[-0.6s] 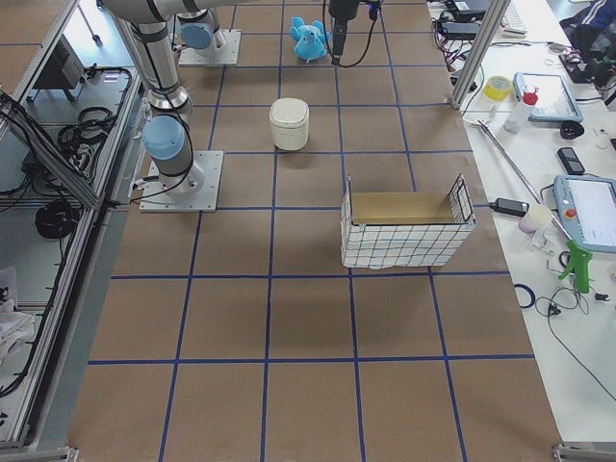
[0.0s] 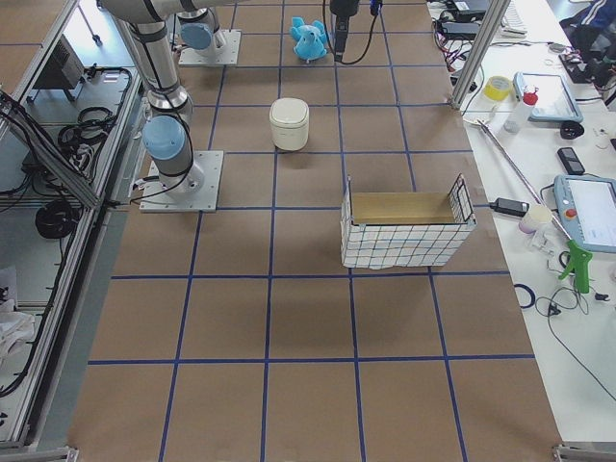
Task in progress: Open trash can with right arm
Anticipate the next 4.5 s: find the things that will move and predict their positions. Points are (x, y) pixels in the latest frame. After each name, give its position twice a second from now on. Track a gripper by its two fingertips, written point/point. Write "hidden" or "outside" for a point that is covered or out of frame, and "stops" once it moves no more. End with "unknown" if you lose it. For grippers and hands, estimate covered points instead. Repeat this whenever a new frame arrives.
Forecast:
cream trash can lid: (289, 110) (289, 110) (289, 110) (289, 110) (289, 110) (289, 110) (289, 110) (289, 105) (290, 96) (290, 93)
black robot gripper: (337, 62)/(339, 62) (316, 72)/(318, 72) (295, 83)/(297, 83) (292, 97)/(294, 97) (290, 112)/(292, 112) (298, 100)/(300, 100) (308, 82)/(310, 82) (317, 72)/(319, 72) (325, 69)/(327, 69) (327, 68)/(329, 68)

